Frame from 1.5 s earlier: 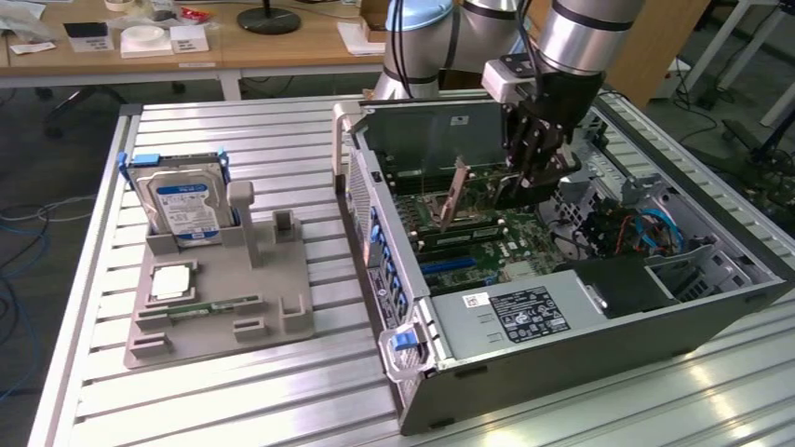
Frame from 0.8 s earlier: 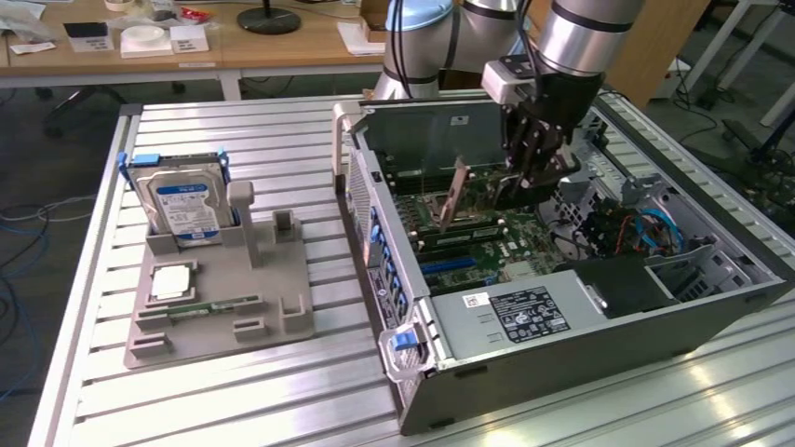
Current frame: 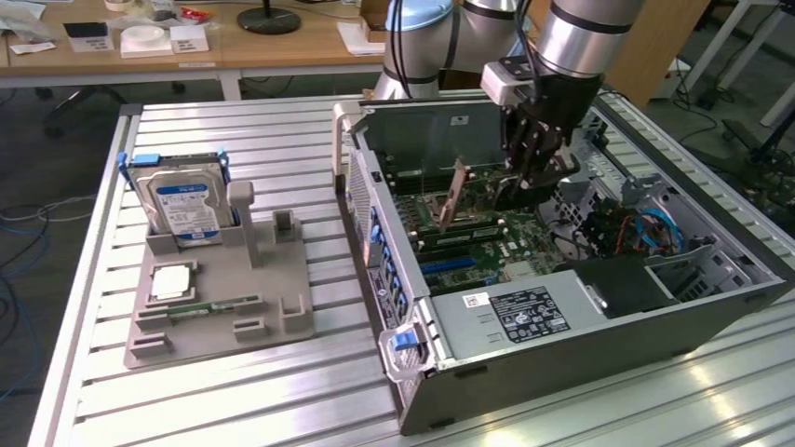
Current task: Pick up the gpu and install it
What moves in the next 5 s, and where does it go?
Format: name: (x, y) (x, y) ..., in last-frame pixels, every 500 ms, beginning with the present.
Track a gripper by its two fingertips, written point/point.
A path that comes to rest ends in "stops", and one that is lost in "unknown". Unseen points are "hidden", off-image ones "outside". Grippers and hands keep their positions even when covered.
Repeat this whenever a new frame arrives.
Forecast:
graphics card with metal bracket: (497, 195) (494, 198) (492, 200) (489, 203) (488, 204) (486, 206) (483, 209) stops
gripper: (509, 186)/(515, 195) (508, 187)/(515, 196) (506, 190)/(512, 199) (503, 192)/(509, 201) (503, 193)/(509, 202) (502, 195)/(509, 204) (498, 199)/(504, 208) stops

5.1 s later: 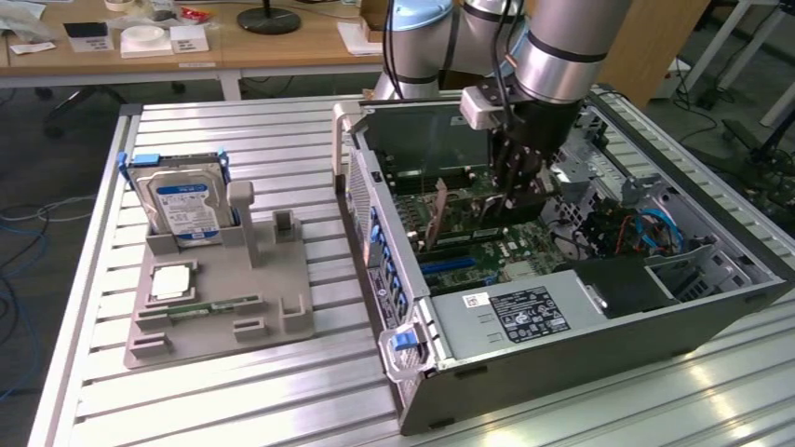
graphics card with metal bracket: (481, 212) (480, 214) (478, 215) (478, 216) (477, 217) (475, 218) (473, 220) (471, 222) stops
gripper: (496, 204)/(502, 213) (495, 205)/(500, 214) (494, 207)/(500, 216) (494, 207)/(499, 216) (493, 208)/(499, 218) (491, 210)/(496, 220) (489, 212)/(494, 221) (488, 214)/(493, 223) stops

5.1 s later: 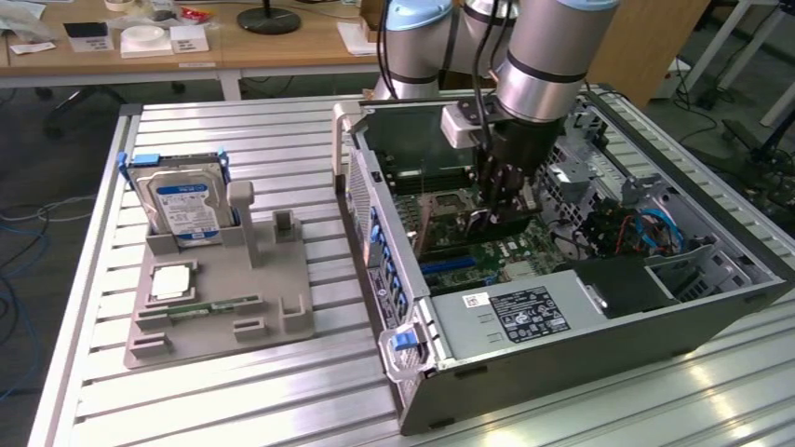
graphics card with metal bracket: (467, 225) (465, 226) (463, 228) (462, 228) (460, 231) (459, 233) (458, 235) (456, 237) stops
gripper: (483, 218)/(488, 227) (479, 219)/(485, 229) (478, 220)/(483, 230) (477, 222)/(482, 231) (475, 224)/(480, 234) (472, 226)/(477, 236) (471, 228)/(476, 238) (468, 230)/(473, 239) stops

